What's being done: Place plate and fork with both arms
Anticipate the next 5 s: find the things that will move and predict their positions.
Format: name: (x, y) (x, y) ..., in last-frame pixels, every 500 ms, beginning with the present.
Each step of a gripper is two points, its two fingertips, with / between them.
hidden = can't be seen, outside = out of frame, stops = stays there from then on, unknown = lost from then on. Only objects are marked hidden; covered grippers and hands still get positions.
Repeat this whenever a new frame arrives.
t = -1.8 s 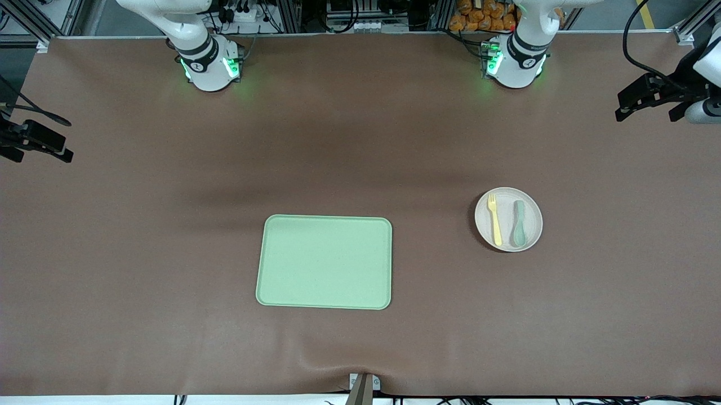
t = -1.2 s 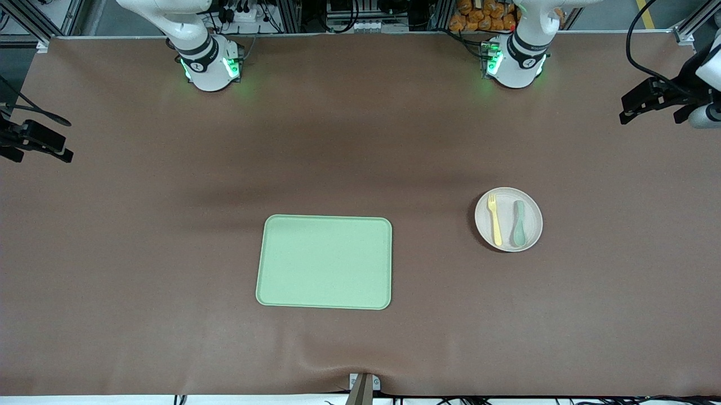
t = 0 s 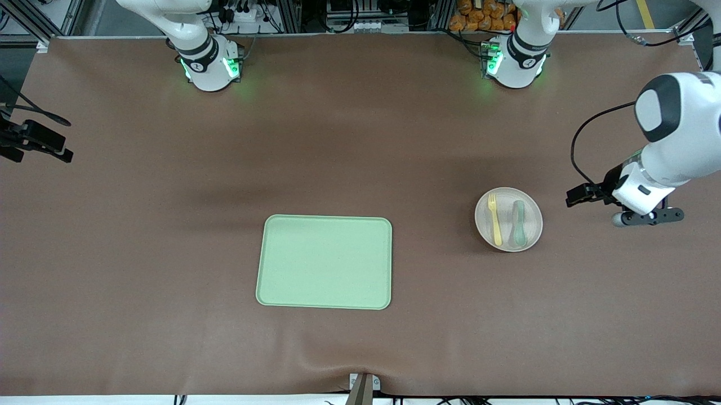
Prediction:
robot's left gripper: (569, 204)/(603, 201) (552, 218)/(580, 214) (535, 223)/(557, 221) (533, 223)/(550, 222) (535, 222)/(551, 222) (534, 221)/(544, 221) (535, 222)/(542, 222) (536, 222)/(540, 222) (537, 223)/(538, 223) (537, 223)/(538, 223) (529, 227)/(530, 227)

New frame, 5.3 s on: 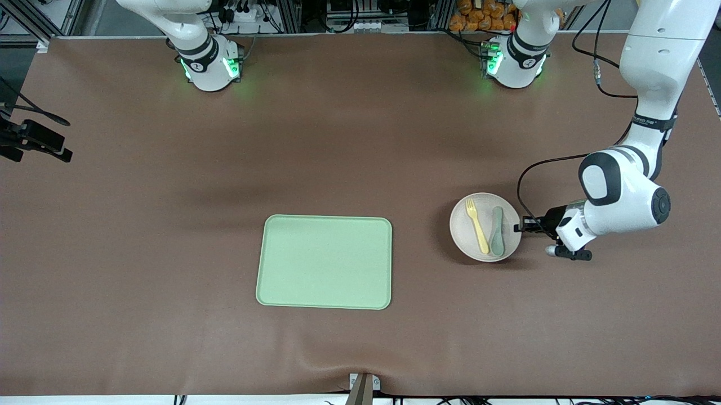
beige round plate: (486, 227) (447, 236) (408, 245) (369, 254) (356, 255) (348, 255) stops
yellow fork: (477, 226) (438, 236) (400, 246) (361, 256) (348, 256) (342, 256) stops
pale green spoon: (498, 231) (459, 239) (421, 247) (383, 255) (371, 256) (363, 258) stops
robot's left gripper: (514, 229)/(515, 230) (470, 230)/(471, 230) (421, 236)/(422, 236) (400, 247)/(401, 246) (385, 249)/(387, 249) (379, 251)/(380, 251) (377, 255)/(378, 255) (370, 257)/(384, 257) (394, 242)/(427, 243) (479, 207)/(518, 203) (552, 179)/(594, 173)

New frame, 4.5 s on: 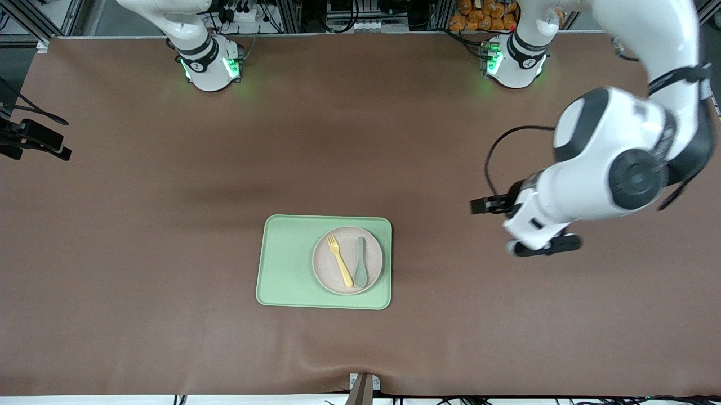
robot's left gripper: (475, 208)/(513, 204) (550, 180)/(592, 175) (570, 164)/(614, 160) (583, 154)/(629, 152) (596, 138)/(642, 136) (605, 138)/(650, 136) (604, 138)/(650, 136) (603, 138)/(649, 136) (599, 140)/(644, 138) stops
robot's right gripper: (23, 155)/(68, 156) (23, 155)/(68, 155) (23, 155)/(68, 155) (22, 155)/(67, 155) (54, 168)/(92, 166) (142, 221)/(179, 213) (212, 248)/(246, 246) (275, 264)/(307, 264) (314, 266)/(341, 262) (328, 261)/(346, 257) (329, 259)/(344, 255)

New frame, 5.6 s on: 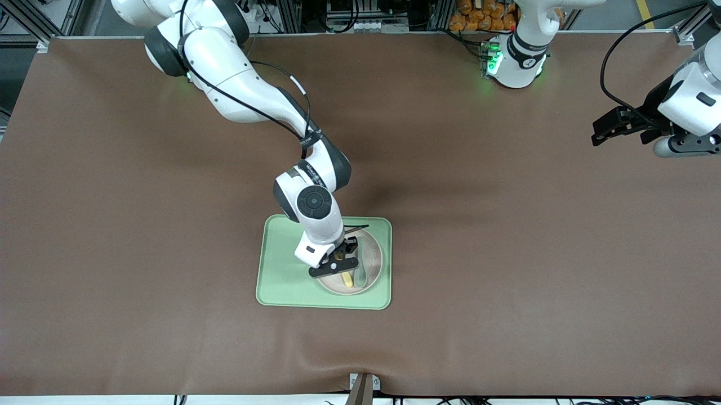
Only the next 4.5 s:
yellow fork: (339, 261) (335, 263) (331, 265) (304, 272) (289, 272) stops
robot's right gripper: (331, 259)/(343, 256) (336, 258)/(343, 257) (333, 259)/(338, 258) (294, 271)/(299, 271) (285, 266)/(290, 266) (281, 263)/(290, 263) (259, 269)/(290, 270) (188, 267)/(225, 272) (109, 238)/(148, 245) (65, 189)/(105, 195)

